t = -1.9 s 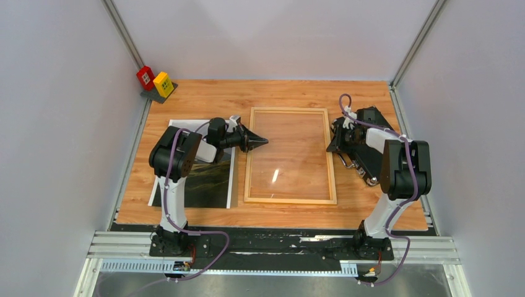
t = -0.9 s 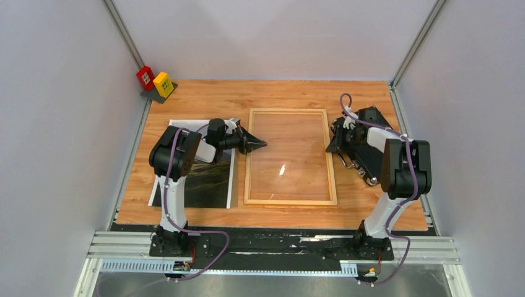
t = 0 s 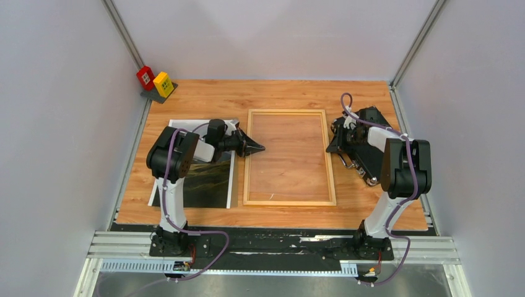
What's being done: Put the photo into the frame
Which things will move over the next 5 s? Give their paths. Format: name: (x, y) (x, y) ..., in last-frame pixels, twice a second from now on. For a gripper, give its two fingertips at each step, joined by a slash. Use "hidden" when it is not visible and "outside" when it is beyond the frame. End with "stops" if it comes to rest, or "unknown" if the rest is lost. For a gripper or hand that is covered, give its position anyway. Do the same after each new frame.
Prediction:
robot's right gripper: (327, 150)/(330, 151) (327, 150)/(330, 151) (327, 150)/(330, 151) (327, 150)/(330, 151) (327, 150)/(330, 151) (327, 150)/(330, 151) (327, 151)/(330, 151) (326, 151)/(330, 151) (323, 150)/(331, 151) (316, 137)/(325, 136) (289, 145)/(297, 142)

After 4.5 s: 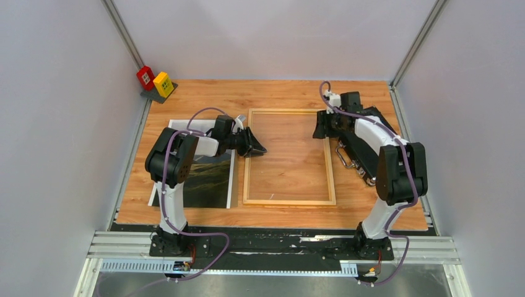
robot's left gripper: (263, 153)/(267, 151) (263, 153)/(267, 151) (263, 153)/(267, 151) (261, 153)/(268, 149) (256, 153)/(265, 149) (247, 150)/(258, 148) (234, 141)/(246, 140) (229, 132)/(241, 133) (238, 124)/(251, 124) (256, 116)/(269, 116) (255, 114)/(269, 114)
robot's right gripper: (314, 136)/(322, 135) (288, 146)/(295, 143) (285, 152)/(292, 148) (285, 152)/(291, 148) (285, 151)/(292, 147) (285, 151)/(292, 147) (285, 151)/(292, 147) (287, 145)/(298, 138) (302, 132)/(317, 126) (311, 146)/(326, 142) (315, 145)/(330, 143)

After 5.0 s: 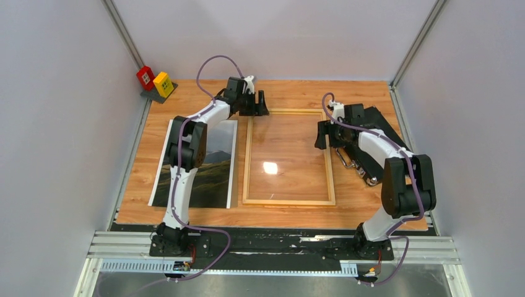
robot's left gripper: (255, 114)/(269, 113) (255, 112)/(269, 113) (253, 107)/(268, 108) (229, 113)/(247, 121) (207, 130)/(227, 141) (193, 137)/(214, 148) (176, 144)/(198, 152) (160, 153)/(183, 157) (149, 168)/(169, 166) (151, 170)/(169, 167) (155, 171)/(172, 168)
robot's right gripper: (315, 145)/(330, 143) (315, 145)/(330, 143) (318, 143)/(332, 141) (323, 147)/(335, 145) (325, 153)/(331, 152) (325, 145)/(328, 145) (322, 138)/(325, 138) (312, 131)/(326, 132) (263, 135)/(277, 125) (224, 148)/(235, 138) (221, 158)/(231, 150)

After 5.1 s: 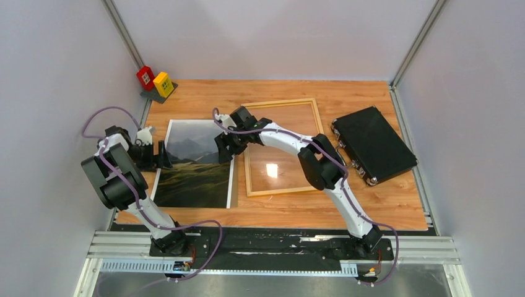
landscape photo with white back: (196, 163) (196, 163) (196, 163) (197, 164) (202, 165) (201, 163) (200, 161) (195, 150) (184, 122) (194, 103) (209, 111)
robot's left gripper: (156, 170)/(172, 168) (156, 170)/(172, 168) (156, 171)/(171, 169) (159, 172)/(171, 171) (163, 174)/(173, 173) (166, 170)/(175, 169) (172, 172)/(176, 171) (168, 162)/(168, 162) (165, 134)/(165, 134) (170, 111)/(170, 111) (199, 129)/(199, 129)
robot's right gripper: (221, 162)/(230, 155) (214, 163)/(223, 156) (210, 163)/(218, 157) (206, 164)/(213, 158) (206, 164)/(213, 158) (206, 164)/(213, 158) (206, 163)/(213, 158) (211, 154)/(223, 146) (203, 129)/(218, 121) (214, 124)/(228, 119) (229, 124)/(241, 122)

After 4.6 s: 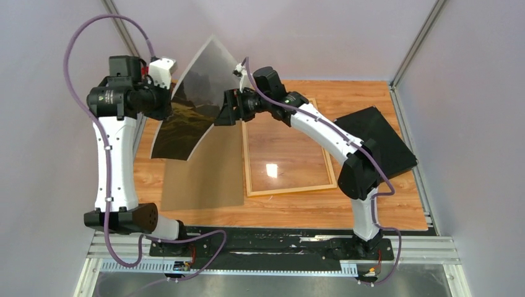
landscape photo with white back: (196, 103) (211, 113) (227, 122) (241, 133) (246, 141) (246, 142) (243, 142) (242, 140) (257, 143) (280, 148) (292, 143)
robot's left gripper: (173, 113)/(173, 113) (201, 130)/(201, 130) (223, 135)/(223, 135) (245, 138)/(245, 138) (262, 146)/(263, 146) (266, 148)/(269, 149) (262, 147)/(275, 151) (251, 137)/(265, 144) (224, 135)/(239, 140) (217, 135)/(234, 141) (214, 134)/(231, 141)
robot's right gripper: (216, 123)/(230, 119) (230, 124)/(242, 121) (234, 125)/(248, 123) (256, 120)/(270, 122) (264, 125)/(278, 130) (265, 128)/(278, 134) (266, 133)/(276, 138) (274, 136)/(275, 137) (287, 127)/(288, 128) (314, 137)/(314, 137) (326, 128)/(326, 128)

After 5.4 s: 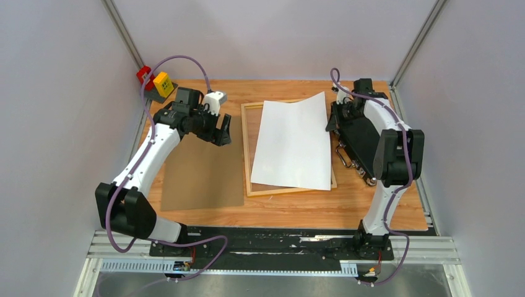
robot's right gripper: (327, 130)/(327, 130) (323, 129)/(324, 129) (319, 129)/(322, 129) (321, 135)/(322, 136) (329, 126)/(329, 127) (326, 123)/(327, 124) (319, 127)/(320, 127) (313, 129)/(314, 129) (313, 133)/(314, 134) stops

